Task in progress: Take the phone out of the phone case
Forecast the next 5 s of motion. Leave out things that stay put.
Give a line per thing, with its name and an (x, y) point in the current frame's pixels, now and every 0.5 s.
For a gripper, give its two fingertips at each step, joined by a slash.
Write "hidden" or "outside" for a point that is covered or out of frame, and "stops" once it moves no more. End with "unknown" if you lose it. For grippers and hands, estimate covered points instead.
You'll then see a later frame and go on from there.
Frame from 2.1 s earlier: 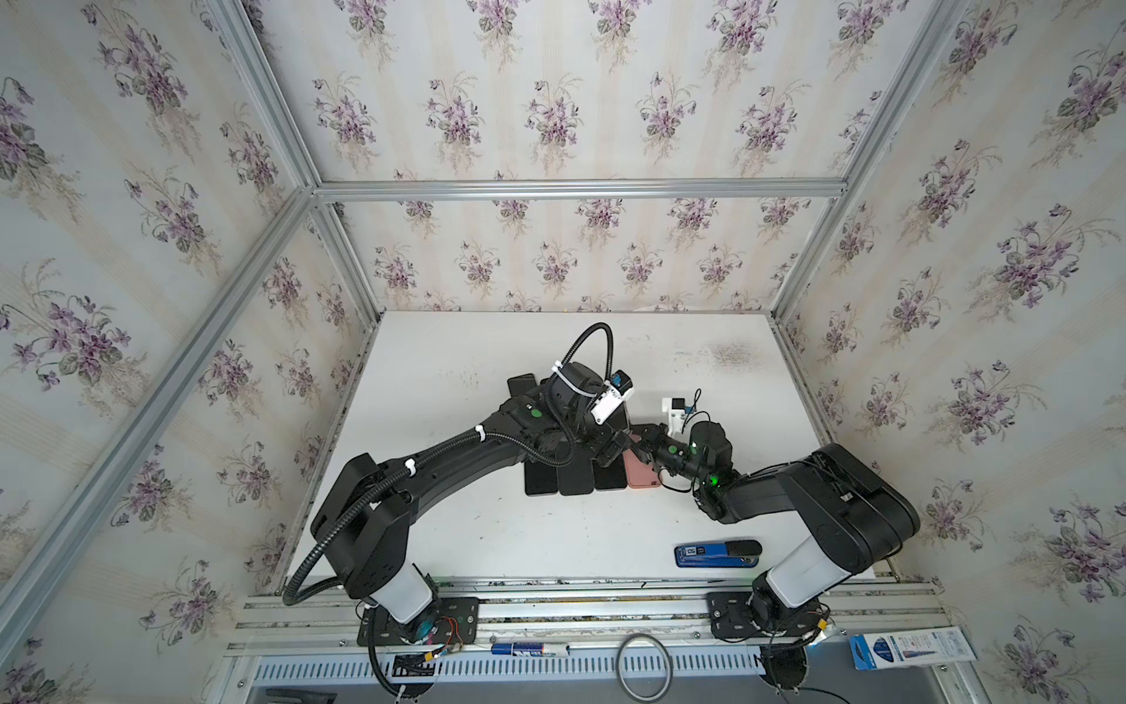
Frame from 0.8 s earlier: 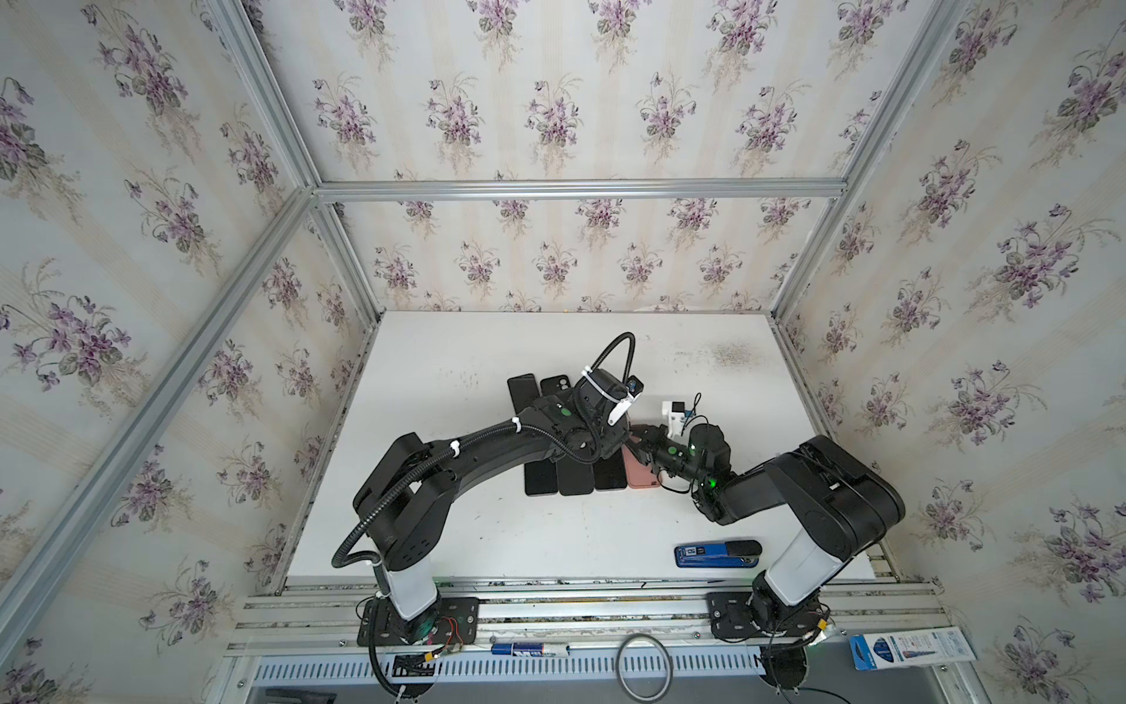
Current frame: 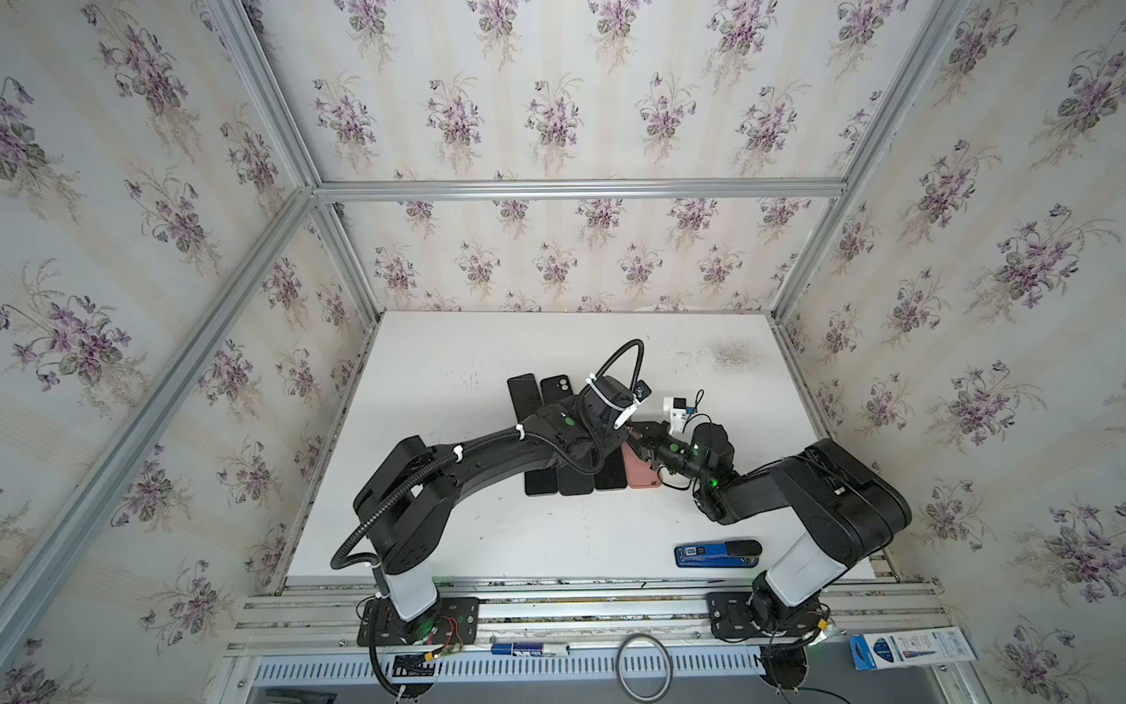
pink phone case: hidden (621, 417) (626, 400) stops
robot's left gripper: (610, 417)/(614, 423) (605, 402)/(607, 405) (590, 380)/(592, 383) (598, 387)/(600, 390) (602, 396)/(603, 401) (603, 398)/(606, 410) (598, 388)/(607, 420) (586, 365)/(607, 400) (494, 374)/(537, 378) (467, 400)/(506, 394) (462, 392)/(503, 386)
robot's right gripper: (615, 425)/(615, 426) (614, 423)/(614, 424) (634, 412)/(635, 413) (641, 402)/(641, 403) (644, 404)/(644, 405) (644, 411)/(645, 412) (642, 410)/(643, 411) (641, 407)/(642, 409) (639, 409)/(639, 410) (634, 403)/(643, 417) (641, 399)/(664, 416)

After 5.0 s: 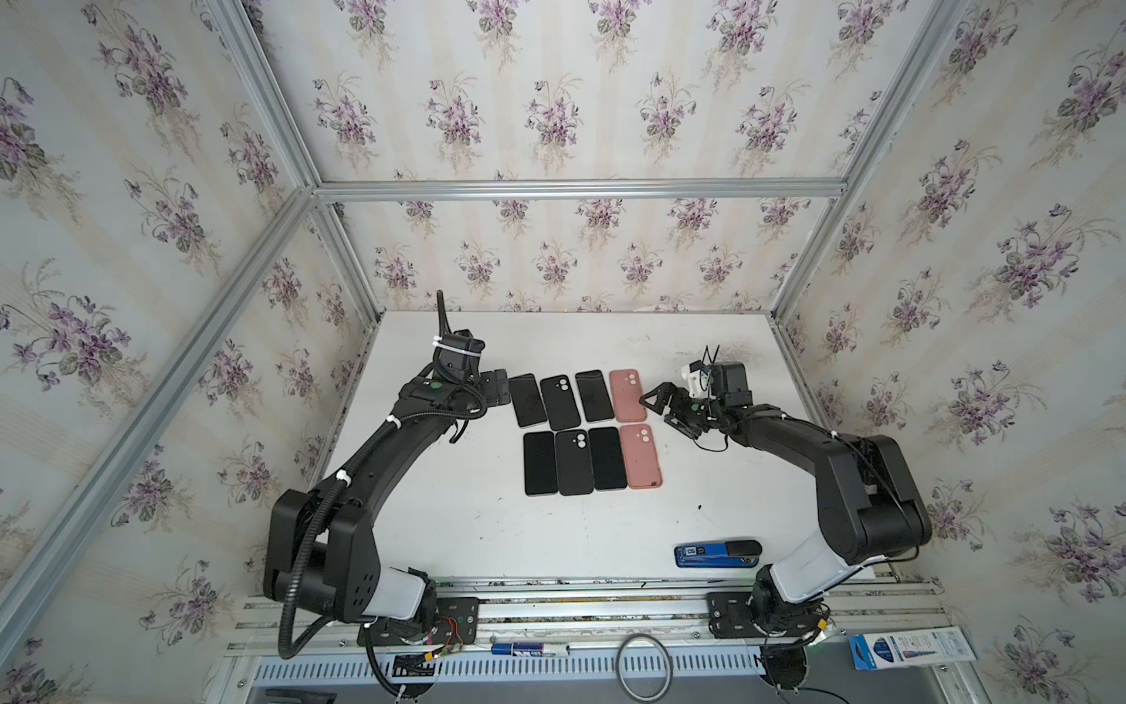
robot's left gripper: (462, 392)/(503, 386) (479, 401)/(482, 400) (494, 392)/(496, 392) (493, 390)/(505, 388) (492, 394)/(514, 390) (503, 400)/(532, 389) (514, 397)/(541, 383) (516, 396)/(544, 382) (446, 364)/(491, 357) (417, 402)/(464, 399) (421, 402)/(469, 404)
robot's right gripper: (641, 399)/(664, 416) (657, 392)/(686, 401) (658, 391)/(686, 400) (657, 385)/(682, 394) (657, 382)/(681, 392) (657, 381)/(681, 391) (658, 379)/(682, 389) (658, 379)/(681, 389) (673, 385)/(708, 388) (695, 408)/(737, 406) (697, 409)/(739, 406)

